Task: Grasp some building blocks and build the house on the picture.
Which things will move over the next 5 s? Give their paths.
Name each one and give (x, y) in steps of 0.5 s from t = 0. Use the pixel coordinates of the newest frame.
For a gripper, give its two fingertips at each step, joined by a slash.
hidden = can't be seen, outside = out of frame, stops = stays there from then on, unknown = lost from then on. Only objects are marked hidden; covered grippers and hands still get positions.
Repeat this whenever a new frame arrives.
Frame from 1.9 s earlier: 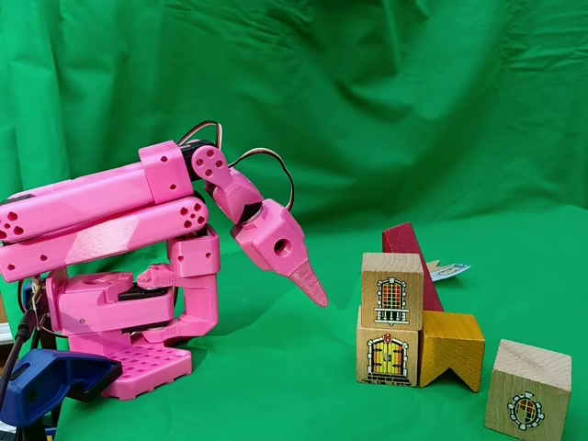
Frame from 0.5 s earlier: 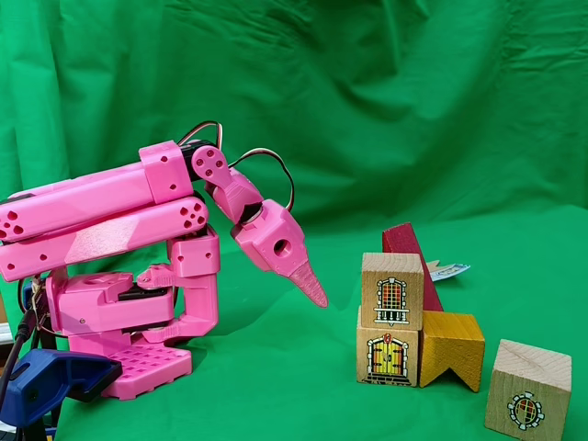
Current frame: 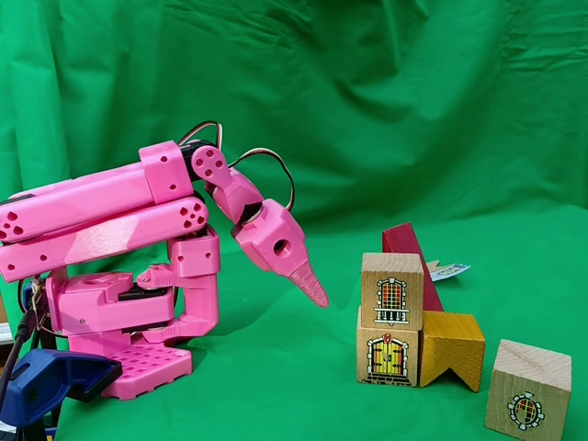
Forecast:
pink robot gripper: (325, 305)/(323, 300) (330, 295)/(328, 290) (345, 233)/(342, 230) (360, 184)/(357, 181) (374, 164)/(372, 161) (394, 164)/(391, 160) (413, 172)/(413, 168) (450, 184)/(451, 178) (495, 214)/(496, 207) (529, 271)/(529, 263) (548, 317)/(548, 309)

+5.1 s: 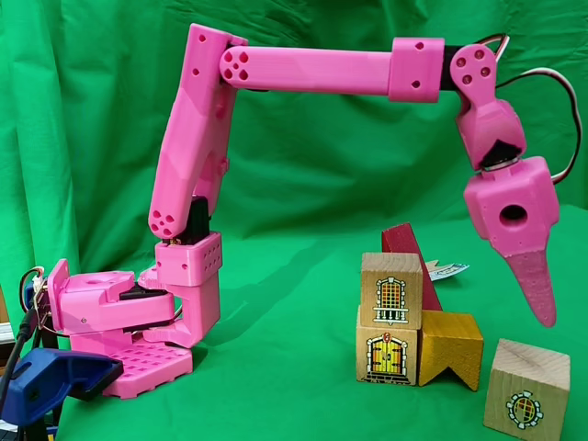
pink robot gripper: (550, 325)/(549, 317) (541, 346)/(541, 337) (544, 348)/(543, 339) (532, 338)/(531, 329) (526, 329)/(526, 318) (529, 349)/(537, 319) (536, 366)/(544, 330) (539, 375)/(547, 331) (532, 386)/(542, 333) (524, 399)/(532, 348) (518, 408)/(524, 362)

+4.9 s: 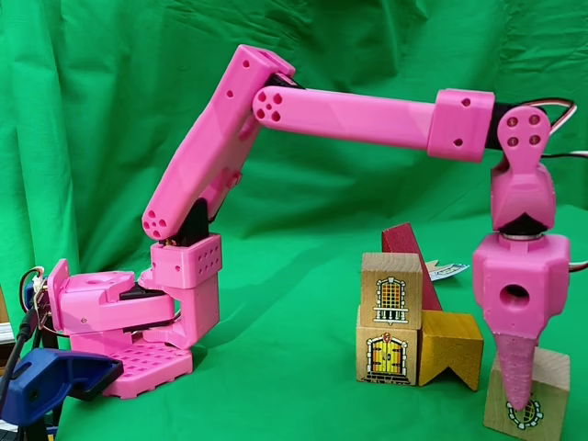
wooden cube with round window: (528, 392) (527, 393) (526, 394) (542, 378) (561, 329) (559, 264) (525, 257) (491, 251) (482, 263) (472, 275) (469, 278)
pink robot gripper: (518, 409)/(524, 361) (519, 406)/(523, 367) (520, 403)/(523, 372) (536, 384)/(544, 355) (559, 335)/(560, 308) (559, 269)/(550, 251) (524, 262)/(517, 245) (488, 254)/(484, 238) (478, 265)/(476, 250) (468, 277)/(465, 261) (464, 281)/(462, 264)

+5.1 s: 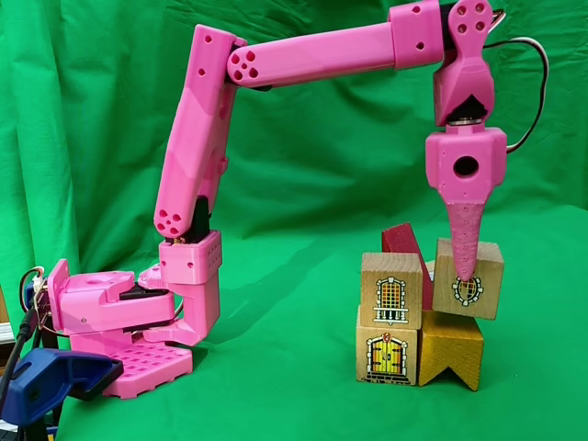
wooden cube with round window: (469, 278) (464, 280) (459, 282) (452, 280) (455, 285) (453, 300) stops
pink robot gripper: (464, 281)/(462, 265) (462, 283)/(454, 265) (460, 284)/(445, 266) (453, 283)/(437, 265) (455, 287)/(441, 268) (455, 286)/(441, 255) (465, 222)/(447, 201) (457, 200)/(435, 184) (447, 193)/(431, 187) (467, 209)/(456, 205) (459, 219)/(447, 215)

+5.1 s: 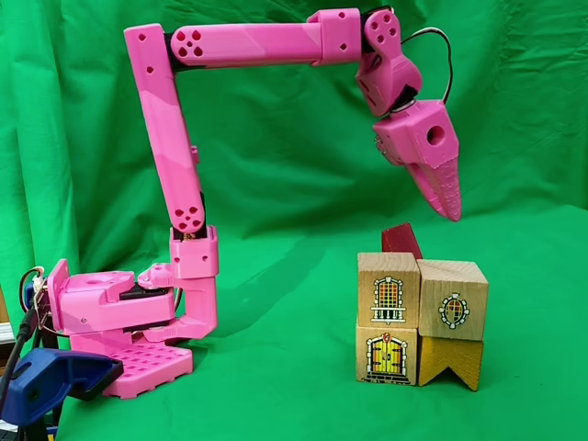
pink robot gripper: (456, 220)/(444, 216) (452, 221)/(442, 217) (446, 222)/(437, 217) (447, 216)/(438, 212) (438, 211)/(430, 208) (439, 212)/(431, 208) (438, 214)/(433, 210) (439, 220)/(439, 211) (435, 239)/(437, 223) (419, 253)/(422, 238) (412, 246)/(413, 234)

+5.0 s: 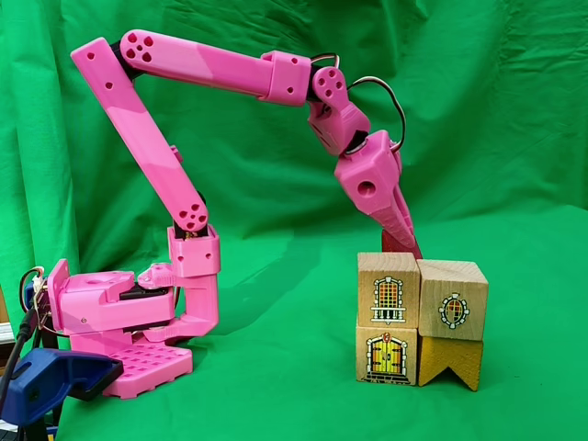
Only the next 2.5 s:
red triangular block: (411, 274) (395, 273) (377, 285) (369, 294) stops
pink robot gripper: (412, 246)/(413, 234) (393, 247)/(391, 232) (374, 248)/(376, 236) (361, 257)/(364, 243) (350, 260)/(358, 247) (341, 262)/(353, 246)

